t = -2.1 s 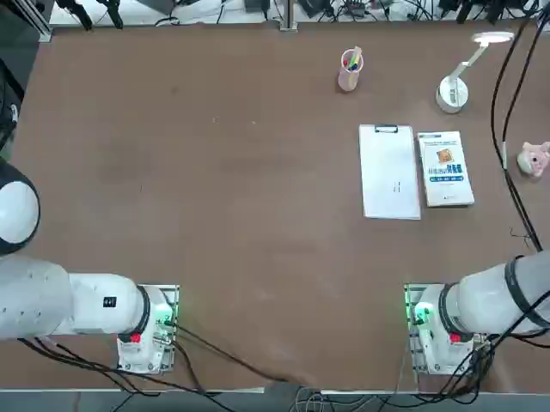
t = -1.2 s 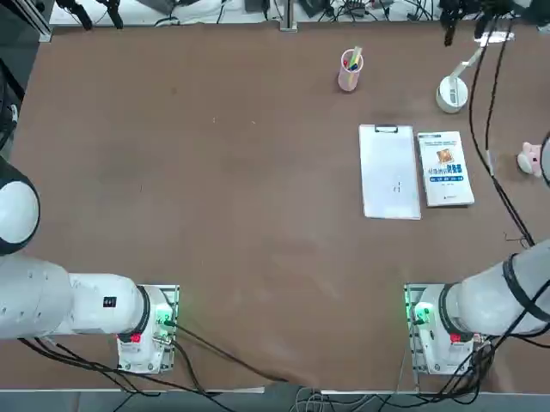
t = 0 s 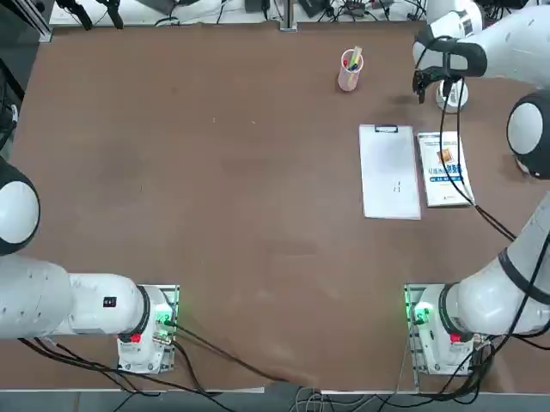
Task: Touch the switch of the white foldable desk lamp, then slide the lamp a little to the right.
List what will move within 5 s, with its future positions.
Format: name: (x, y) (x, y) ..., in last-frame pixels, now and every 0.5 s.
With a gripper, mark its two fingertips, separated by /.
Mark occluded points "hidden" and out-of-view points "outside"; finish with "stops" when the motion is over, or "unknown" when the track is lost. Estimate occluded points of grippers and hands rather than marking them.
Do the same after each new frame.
right gripper: (421, 103)/(446, 96) (423, 104)/(446, 96) (428, 105)/(449, 98) (430, 107)/(448, 100) (433, 106)/(444, 101) (436, 104)/(443, 101) (438, 102)/(443, 100) (438, 102)/(443, 100) (438, 102)/(443, 100) (434, 98)/(443, 95) (425, 88)/(444, 86)

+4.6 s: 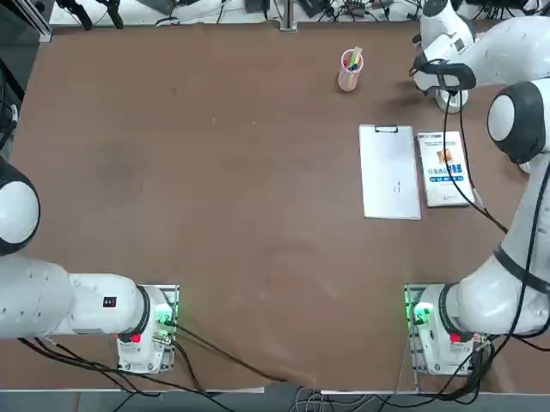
right gripper: (433, 96)/(443, 93) (422, 86)/(444, 83) (427, 77)/(449, 73) (431, 73)/(453, 67) (437, 72)/(459, 65) (443, 73)/(464, 65) (447, 75)/(468, 66) (450, 77)/(472, 68) (452, 80)/(474, 71) stops

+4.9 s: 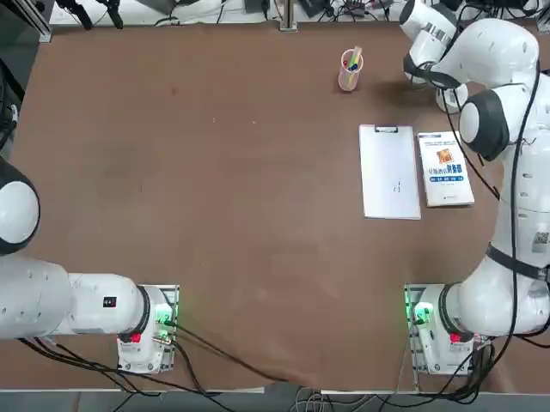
white foldable desk lamp: (467, 74) (467, 74) (467, 74) (468, 75) (473, 76) (483, 82) (489, 88) (495, 93) (494, 95) stops
right gripper: (454, 82)/(474, 74) (457, 80)/(470, 74) (459, 78)/(467, 74) (462, 76)/(467, 74) (469, 76)/(475, 73) (481, 81)/(487, 79) (488, 86)/(494, 83) (494, 90)/(500, 88) (492, 93)/(498, 90) (491, 95)/(497, 93) (490, 97)/(498, 94)

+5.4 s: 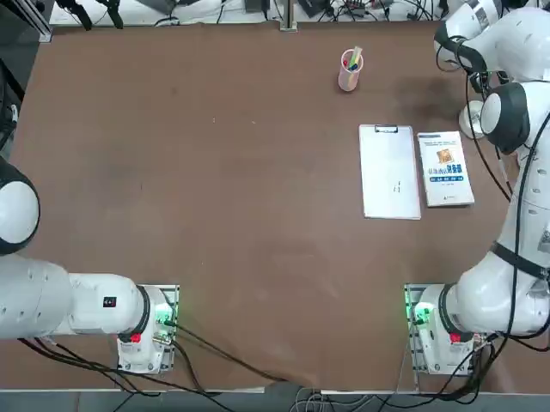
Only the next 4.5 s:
right gripper: (484, 98)/(505, 89) (474, 90)/(498, 81) (455, 73)/(480, 65) (440, 55)/(467, 46) (434, 50)/(462, 34) (446, 51)/(471, 31) (458, 56)/(491, 44) (456, 47)/(491, 40) (455, 38)/(491, 34) (454, 30)/(490, 28)

